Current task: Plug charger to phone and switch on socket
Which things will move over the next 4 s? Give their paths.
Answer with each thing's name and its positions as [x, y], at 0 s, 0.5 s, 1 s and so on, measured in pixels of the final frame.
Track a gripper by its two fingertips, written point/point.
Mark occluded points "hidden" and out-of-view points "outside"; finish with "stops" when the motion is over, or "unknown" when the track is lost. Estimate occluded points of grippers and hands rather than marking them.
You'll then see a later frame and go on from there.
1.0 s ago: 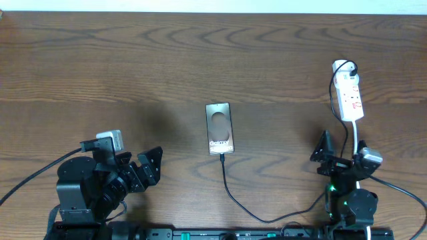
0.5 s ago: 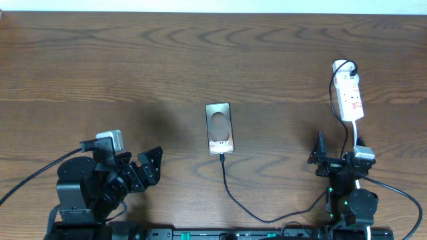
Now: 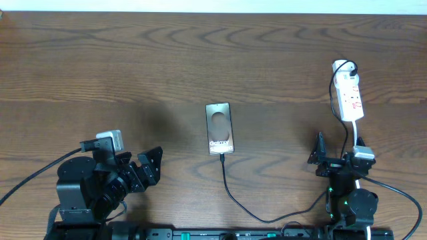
robot's left gripper: [132, 151]/[161, 148] [126, 159]/[156, 155] [120, 148]/[152, 151] [119, 137]/[151, 140] [107, 136]/[140, 135] stops

